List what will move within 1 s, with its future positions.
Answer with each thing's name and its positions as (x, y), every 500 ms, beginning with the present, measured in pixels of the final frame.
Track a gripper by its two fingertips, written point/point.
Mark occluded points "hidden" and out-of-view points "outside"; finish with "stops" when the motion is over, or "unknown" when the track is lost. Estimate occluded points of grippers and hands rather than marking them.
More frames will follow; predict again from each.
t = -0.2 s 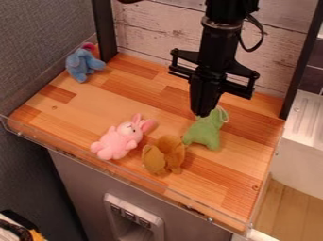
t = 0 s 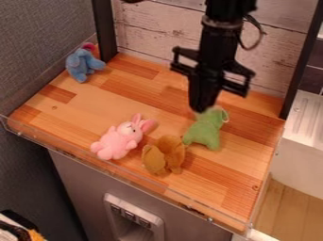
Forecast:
black robot gripper: (196, 109)/(202, 112) (161, 61)/(167, 61) (107, 39)/(113, 40)

